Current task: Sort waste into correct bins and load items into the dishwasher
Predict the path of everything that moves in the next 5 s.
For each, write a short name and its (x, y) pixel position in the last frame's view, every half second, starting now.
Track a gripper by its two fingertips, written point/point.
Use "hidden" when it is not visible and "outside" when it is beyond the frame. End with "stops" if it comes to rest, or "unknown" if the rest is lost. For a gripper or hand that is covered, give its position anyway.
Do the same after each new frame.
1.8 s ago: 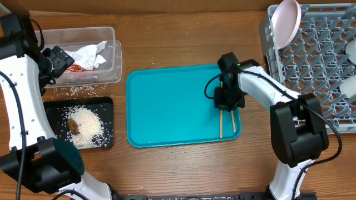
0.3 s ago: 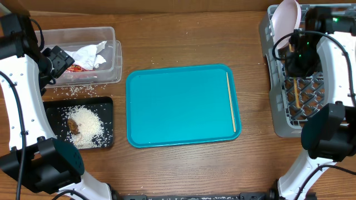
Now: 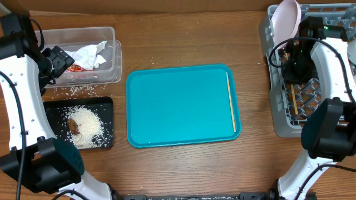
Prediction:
wooden chopstick: (291, 84) (288, 95) stops
wooden chopstick: (231, 102) (231, 102) (231, 102) (231, 102) (231, 102) (231, 102) (233, 98) (237, 90) (266, 61) (275, 75) (284, 89)
robot's right gripper: (292, 83)/(292, 83) (287, 88)/(298, 87) (237, 77)/(260, 76) (225, 81)/(239, 80) (228, 95)/(237, 95) (225, 97)/(234, 97) (225, 100)/(233, 101) (231, 105)/(231, 105) (276, 52)/(276, 52) (299, 62)/(300, 62) (291, 76)/(297, 75)

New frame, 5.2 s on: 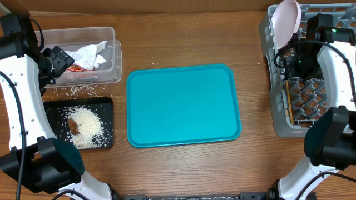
robot's right gripper: (280, 79)/(307, 76) (270, 73)/(297, 72) (271, 88)/(302, 80) (259, 114)/(288, 103) (257, 113)/(283, 104) (238, 119)/(262, 103) (234, 121)/(258, 108) (236, 124)/(261, 111) (252, 114)/(280, 111) (263, 111)/(293, 112) (263, 111)/(293, 112)

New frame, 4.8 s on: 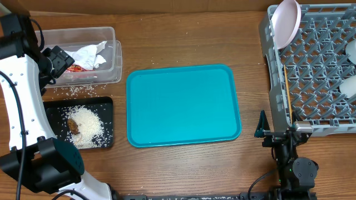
robot's left gripper: (47, 89)/(68, 66) (47, 89)/(68, 67) (47, 89)/(68, 67) (51, 104)/(73, 81) (64, 115)/(88, 95) (96, 128)/(120, 118) (119, 123)/(143, 125) (116, 126)/(141, 128) (108, 117)/(136, 120) (101, 117)/(130, 118) (99, 117)/(129, 117)

